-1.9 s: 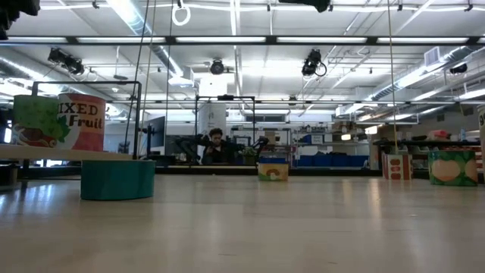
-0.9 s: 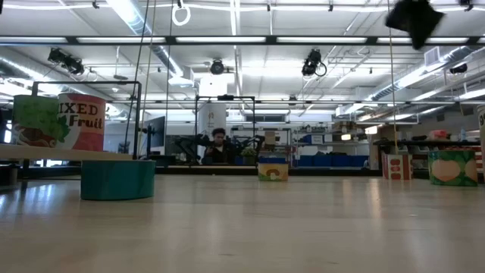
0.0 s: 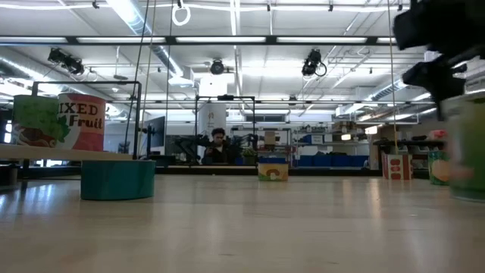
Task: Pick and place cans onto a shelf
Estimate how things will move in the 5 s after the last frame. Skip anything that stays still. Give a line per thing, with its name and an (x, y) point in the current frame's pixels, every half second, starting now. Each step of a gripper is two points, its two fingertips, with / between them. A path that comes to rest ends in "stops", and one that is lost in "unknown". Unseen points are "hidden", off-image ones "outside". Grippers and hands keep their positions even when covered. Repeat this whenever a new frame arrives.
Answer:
green oranges can: (477, 147) (321, 149) (303, 149) (286, 150) (284, 148) (287, 145) (290, 142) (287, 144) (283, 145) (241, 120) (158, 82)
robot's left gripper: outside outside (208, 20)/outside (245, 91)/(254, 78) (262, 133)/(270, 129) (272, 136)/(286, 136) (274, 136)/(290, 130) (273, 135)/(288, 130) (279, 127)/(296, 118) (263, 130)/(274, 127) (176, 75)/(161, 67)
robot's right gripper: outside/(441, 129) (329, 127)/(318, 136) (321, 62)/(316, 71) (357, 17)/(359, 37) (370, 75)/(367, 87) (306, 142)/(312, 148) (294, 138)/(303, 146) (309, 137)/(314, 145) (294, 124)/(299, 137) (299, 123)/(302, 136) (321, 91)/(322, 107)

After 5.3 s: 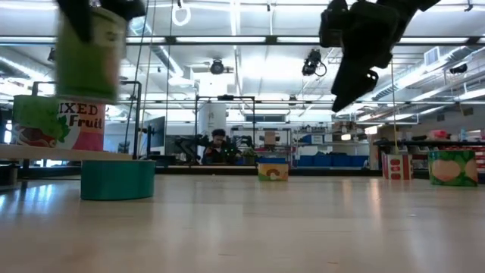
green oranges can: (89, 55) (32, 96) (38, 94) (40, 91) (35, 98) (31, 101) (16, 102) (17, 103) (27, 104) stops
robot's left gripper: (122, 59)/(94, 43) (64, 97)/(31, 91) (70, 97)/(42, 89) (84, 72)/(60, 58) (72, 90)/(45, 81) (71, 90)/(49, 83) (97, 62)/(74, 44) (70, 72)/(36, 65) (82, 84)/(56, 81) (92, 68)/(69, 62) (102, 78)/(100, 76)
robot's right gripper: (334, 94)/(334, 110) (343, 94)/(343, 111) (343, 94)/(343, 110) (346, 92)/(344, 111) (346, 92)/(345, 110) (346, 92)/(344, 110) (349, 91)/(346, 110) (349, 91)/(346, 110) (348, 90)/(345, 110) (342, 89)/(338, 107) (336, 82)/(333, 101)

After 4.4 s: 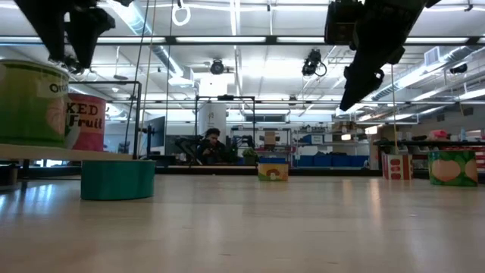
pink mixed fruit can: (80, 122) (80, 122) (81, 122) (84, 123) (88, 124) stops
robot's left gripper: (86, 70)/(61, 62) (104, 77)/(100, 76) (90, 96)/(90, 96) (91, 109)/(91, 109) (95, 103)/(95, 103) (40, 82)/(40, 82) (36, 105)/(36, 105) (36, 81)/(36, 81) outside outside (2, 87)/(2, 87)
robot's right gripper: (346, 90)/(341, 108) (334, 84)/(331, 102) (354, 76)/(346, 98) (365, 77)/(355, 100) (365, 77)/(356, 100) (363, 77)/(354, 100) (365, 76)/(355, 101) (365, 76)/(355, 101) (361, 74)/(353, 99) (364, 73)/(355, 99) (368, 71)/(358, 99)

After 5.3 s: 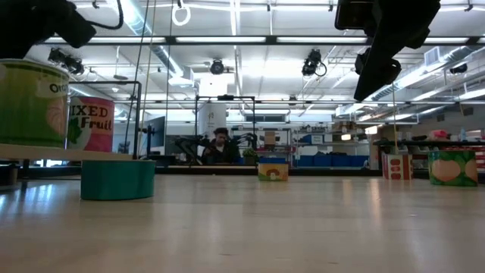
green oranges can: (27, 104) (27, 104) (36, 104) (45, 106) stops
short teal can: (117, 180) (117, 180) (117, 180) (117, 180) (117, 180) (117, 180) (116, 177) (115, 175) (93, 139) (32, 38) hidden
robot's left gripper: (4, 73)/(4, 73) outside (38, 75)/(38, 75) (56, 79)/(56, 79) (68, 60)/(68, 59) (153, 63)/(148, 42) (153, 139)/(144, 134) (151, 172)/(144, 172) (132, 133)/(132, 133) outside outside
robot's right gripper: (368, 71)/(357, 99) (364, 73)/(355, 99) (362, 74)/(353, 100) (364, 73)/(355, 100) (361, 72)/(357, 100) (345, 79)/(348, 102) (356, 72)/(356, 99) (363, 72)/(360, 99) (391, 80)/(380, 102) (370, 71)/(366, 95) (375, 69)/(369, 95)

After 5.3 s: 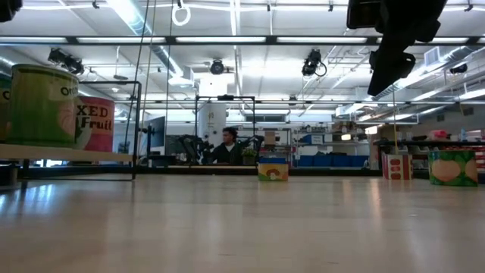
short yellow mushroom can: (273, 172) (273, 172) (273, 172) (273, 172) (273, 172) (273, 172) (273, 172) (271, 172) (256, 168) (237, 166) (236, 177)
robot's left gripper: outside outside outside outside outside outside outside outside outside outside (162, 18)/(167, 7)
robot's right gripper: (377, 68)/(371, 94) (377, 68)/(370, 94) (374, 69)/(368, 95) (369, 73)/(364, 95) (372, 75)/(366, 96) (348, 76)/(342, 92) (272, 130)/(272, 126) (272, 172)/(274, 168) (266, 170)/(266, 170) (246, 160)/(245, 160) (256, 78)/(245, 85)

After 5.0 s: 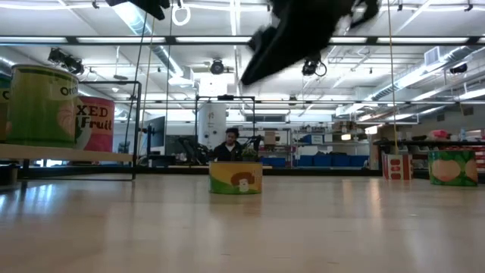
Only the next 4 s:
short yellow mushroom can: (236, 177) (236, 177) (236, 177) (236, 177) (237, 178) (233, 149) (123, 20) hidden hidden
robot's left gripper: (162, 18)/(167, 7) (199, 14)/outside (209, 89)/(233, 74) (207, 146)/(231, 139) (212, 163)/(229, 160) (221, 169)/(223, 168) (139, 29)/(140, 29) outside outside
robot's right gripper: (256, 78)/(245, 85) outside outside outside outside outside outside outside outside

